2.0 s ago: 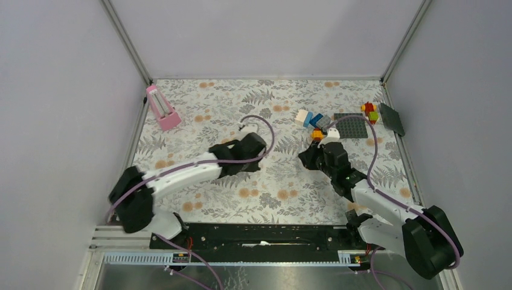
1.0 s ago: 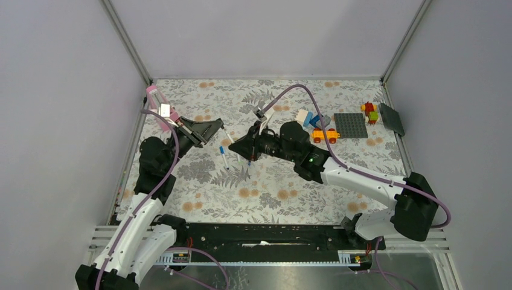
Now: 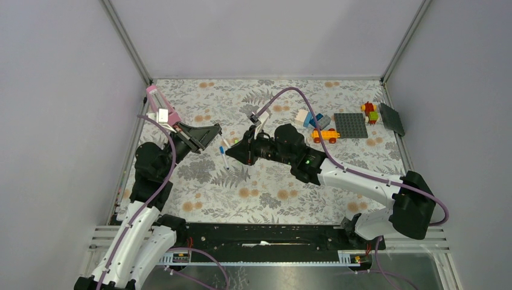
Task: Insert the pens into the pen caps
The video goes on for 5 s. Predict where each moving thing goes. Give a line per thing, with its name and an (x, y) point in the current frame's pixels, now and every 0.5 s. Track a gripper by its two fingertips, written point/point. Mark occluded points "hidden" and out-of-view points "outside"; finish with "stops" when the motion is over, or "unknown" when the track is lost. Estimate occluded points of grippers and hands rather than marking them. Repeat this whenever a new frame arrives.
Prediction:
white pen: (226, 143) (226, 142) (225, 140) (223, 139) (223, 138) (222, 138) (222, 138) (224, 139) hidden (236, 129) (235, 133)
black pen cap: (220, 132) (220, 131) (220, 131) (219, 131) (219, 129) (218, 130) (217, 130) (219, 131) (227, 117) (233, 121) (233, 123)
robot's left gripper: (218, 126)/(219, 126) (218, 126)/(219, 126) (218, 126)/(219, 126) (218, 125)/(219, 125) (217, 124)/(218, 124) (217, 124)/(218, 124) (216, 125)/(216, 125) (218, 127)/(218, 128) (226, 111)/(227, 111) (232, 119)/(233, 119) (232, 120)/(232, 120)
robot's right gripper: (226, 152)/(227, 150) (225, 150)/(227, 148) (225, 148)/(226, 147) (223, 146)/(224, 145) (222, 144)/(223, 143) (221, 144)/(223, 143) (220, 145)/(220, 144) (223, 148)/(222, 147) (228, 129)/(229, 128) (235, 136)/(237, 134) (230, 140)/(231, 138)

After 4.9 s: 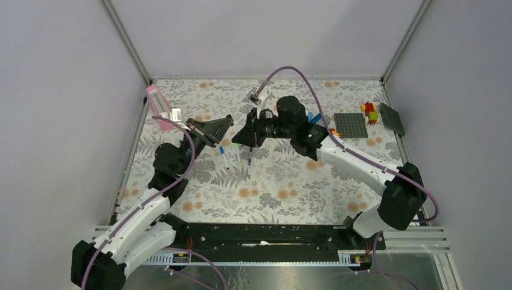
white pen: (234, 133) (240, 137) (246, 140) (249, 147) (248, 157) (245, 160) (245, 152) (251, 140) (258, 146) (265, 157) (266, 156)
black pen cap: (232, 123) (237, 126) (243, 129) (246, 136) (245, 148) (243, 153) (243, 145) (248, 132) hidden hidden hidden
robot's left gripper: (233, 120)/(233, 120) (230, 121)/(230, 122) (237, 123)/(241, 127) (235, 120)/(240, 131) (244, 135)/(244, 146) (247, 146)/(246, 149) (247, 121)/(248, 123) (242, 123)/(245, 123) (207, 137)/(229, 137) (188, 158)/(212, 155) (187, 159)/(211, 156)
robot's right gripper: (232, 139)/(233, 138) (227, 144)/(228, 142) (235, 145)/(235, 143) (245, 158)/(245, 156) (244, 170)/(244, 168) (242, 174)/(241, 172) (237, 149)/(238, 147) (242, 146)/(244, 145) (260, 153)/(262, 153) (264, 159)/(266, 159) (265, 156)/(271, 156)

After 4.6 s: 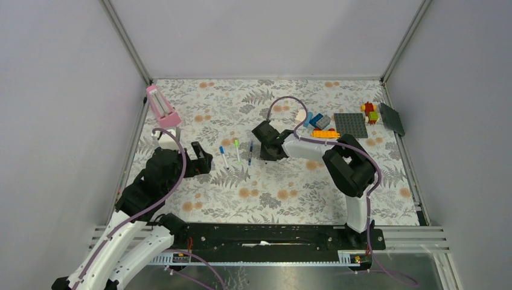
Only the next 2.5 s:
robot's left gripper: (187, 158)/(211, 155) (187, 159)/(211, 156) (183, 158)/(208, 153) (183, 151)/(206, 146) (172, 146)/(194, 140) (175, 147)/(196, 143)
robot's right gripper: (266, 158)/(268, 158) (265, 155)/(272, 156) (264, 134)/(286, 133) (280, 140)/(303, 138) (280, 138)/(302, 134) (284, 136)/(307, 134)

